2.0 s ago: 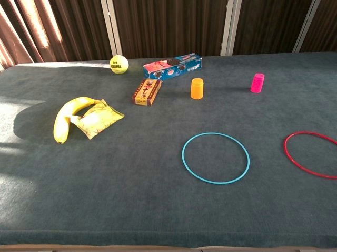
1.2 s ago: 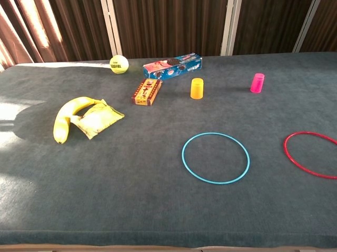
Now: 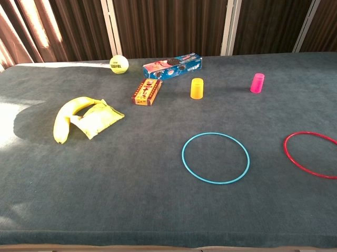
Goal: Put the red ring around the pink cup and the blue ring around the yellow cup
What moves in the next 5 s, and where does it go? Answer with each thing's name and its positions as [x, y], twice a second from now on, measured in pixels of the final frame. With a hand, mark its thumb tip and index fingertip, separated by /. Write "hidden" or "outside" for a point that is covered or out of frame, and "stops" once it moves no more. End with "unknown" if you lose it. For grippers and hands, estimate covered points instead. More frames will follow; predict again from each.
red ring: [320, 155] [320, 155] [320, 155] [323, 154] [334, 151] [330, 129] [324, 74] [304, 66] [288, 73] [274, 80] [260, 83]
five-fingered robot hand: outside outside outside outside outside outside outside [309, 78]/[310, 75] [293, 84]/[294, 81] [278, 90]/[279, 88] [263, 92]/[264, 90]

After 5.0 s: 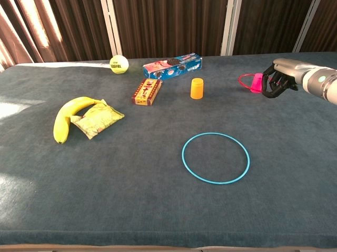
red ring: [260, 83] [262, 93] stops
blue ring: [215, 158] [215, 158] [215, 158] [215, 158] [215, 158] [215, 158] [211, 157] [206, 156] [207, 153] [215, 132] [218, 87]
five-fingered robot hand: [263, 92]/[264, 90] [260, 99]/[254, 79] [261, 113]/[255, 98] [268, 141]/[262, 127] [267, 157]/[262, 147] [255, 162]/[253, 157] [245, 162]/[241, 158] [238, 167]/[234, 164] [237, 167]/[234, 165] [238, 154]/[235, 151] [234, 110]/[232, 107]

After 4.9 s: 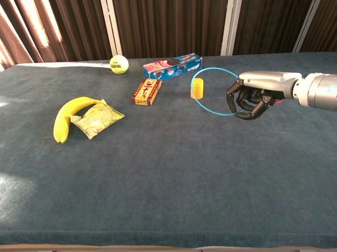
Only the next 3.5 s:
blue ring: [219, 91] [216, 69] [207, 82] [206, 84] [206, 93] stops
five-fingered robot hand: [236, 114]/[234, 112] [226, 90]/[225, 88] [215, 102]/[215, 99] [211, 106]/[213, 103] [210, 111]/[208, 100] [218, 98]/[208, 79] outside outside

